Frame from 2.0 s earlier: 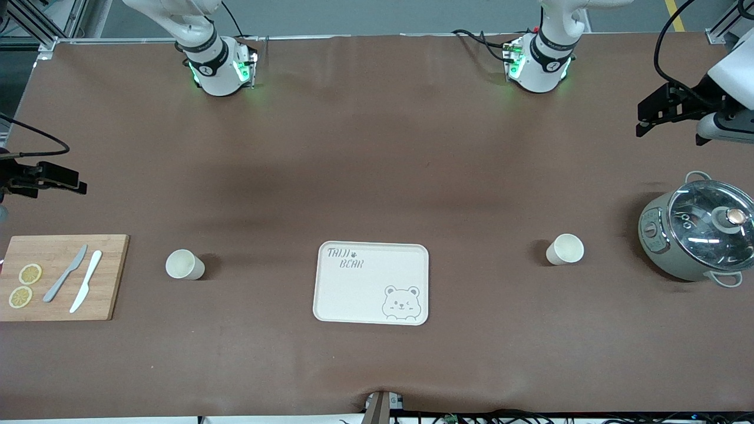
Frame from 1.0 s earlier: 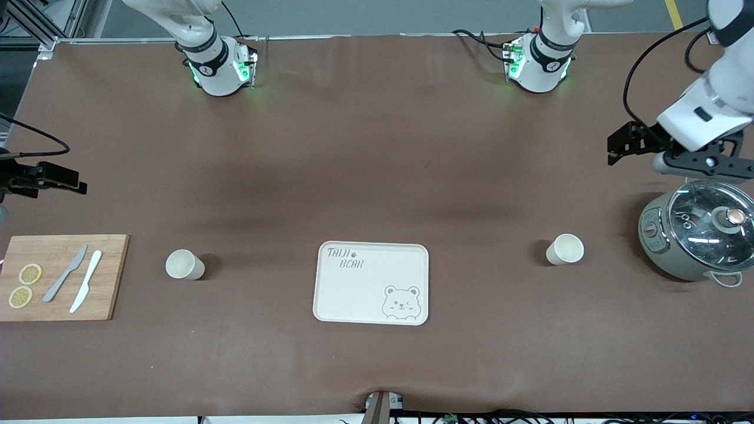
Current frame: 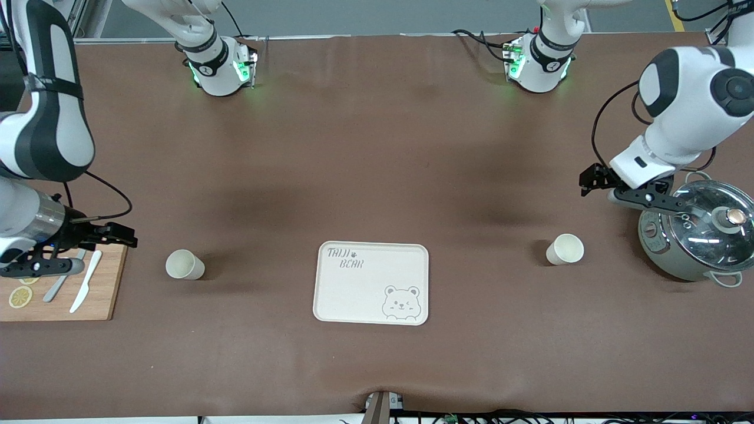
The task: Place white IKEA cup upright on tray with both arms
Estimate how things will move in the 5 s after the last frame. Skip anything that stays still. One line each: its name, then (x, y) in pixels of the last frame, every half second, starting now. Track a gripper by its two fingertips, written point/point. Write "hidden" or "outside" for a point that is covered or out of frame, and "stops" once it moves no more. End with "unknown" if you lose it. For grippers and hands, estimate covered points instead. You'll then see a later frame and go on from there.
white cup: (564, 250) (564, 250) (564, 250) (564, 250) (564, 250) (564, 250) (564, 251) (565, 253) (551, 261) (527, 263) (503, 263)
robot's left gripper: (584, 194)/(623, 202) (573, 221)/(609, 229) (565, 235)/(599, 243) (570, 241)/(604, 249) (569, 248)/(602, 256) (567, 253)/(599, 260) (571, 257)/(581, 259) (575, 259)/(576, 260) (561, 267)/(562, 268) (542, 269)/(544, 269) (514, 267)/(516, 267)
robot's right gripper: (96, 247)/(134, 243) (117, 261)/(153, 258) (128, 269)/(163, 264) (127, 275)/(161, 270) (133, 278)/(166, 273) (141, 279)/(174, 274) (147, 275)/(179, 270) (149, 276)/(181, 270) (148, 277)/(181, 272) (150, 277)/(182, 271) (160, 276)/(185, 271)

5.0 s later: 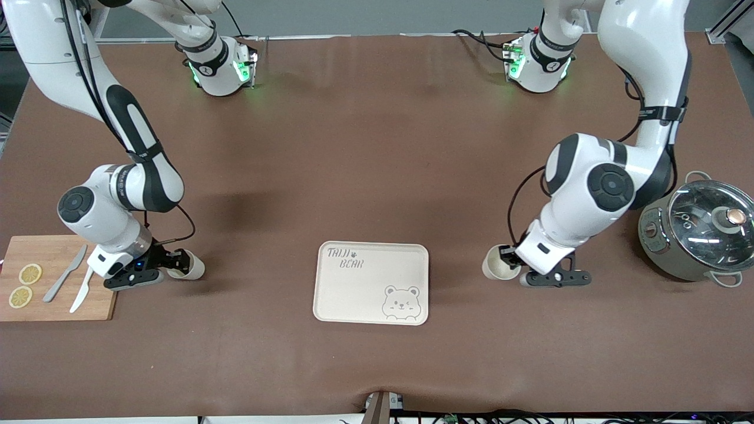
white cup: (185, 265) (185, 265) (185, 266) (184, 268) (186, 269) (219, 268) (272, 263) (307, 261) (328, 264) (346, 266) (350, 266)
white cup: (501, 263) (458, 264) (440, 266) (423, 269) (409, 271) stops
robot's left gripper: (511, 266)/(512, 266) (468, 266)/(469, 266) (442, 268)/(443, 268) (421, 270)/(423, 269) (418, 272)/(420, 271) (418, 272)/(420, 271) (417, 273)/(421, 272) (409, 274)/(429, 271) (403, 275)/(435, 270) (431, 261)/(467, 255) (480, 255)/(520, 250)
robot's right gripper: (162, 276)/(186, 271) (173, 275)/(183, 273) (177, 274)/(179, 274) (176, 274)/(177, 274) (175, 274)/(176, 274) (204, 271)/(205, 271) (261, 261)/(262, 261) (304, 259)/(306, 260) (324, 264)/(326, 265) (337, 264)/(338, 264) (340, 265)/(341, 265)

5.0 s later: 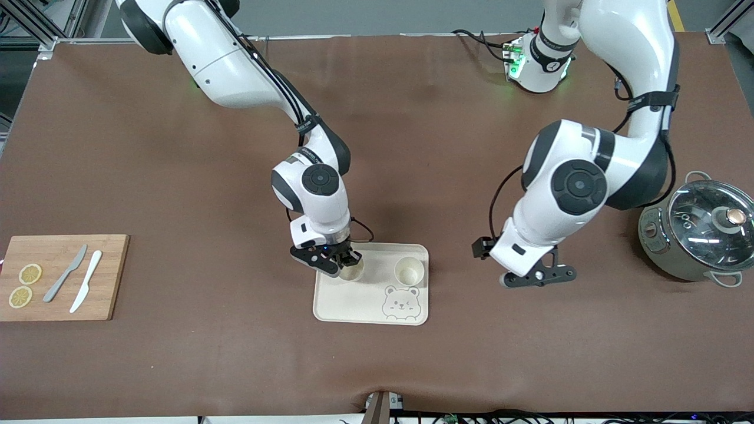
robot's left gripper: (483, 256)/(522, 251) (533, 266)/(574, 265) (567, 269)/(609, 272) (584, 262)/(627, 266) (593, 236)/(638, 242) (598, 206)/(644, 212) (600, 187)/(646, 194) (613, 164)/(662, 169) (617, 157)/(666, 163) (634, 156)/(687, 162) (632, 165)/(685, 172)
robot's right gripper: (340, 265)/(341, 265) (340, 265)/(342, 265) (338, 264)/(343, 267) (327, 259)/(353, 270) (322, 261)/(351, 273) (306, 256)/(338, 268) (274, 219)/(312, 231) (199, 183)/(244, 192) (131, 174)/(179, 179) (60, 163)/(111, 167) (63, 172)/(112, 175)

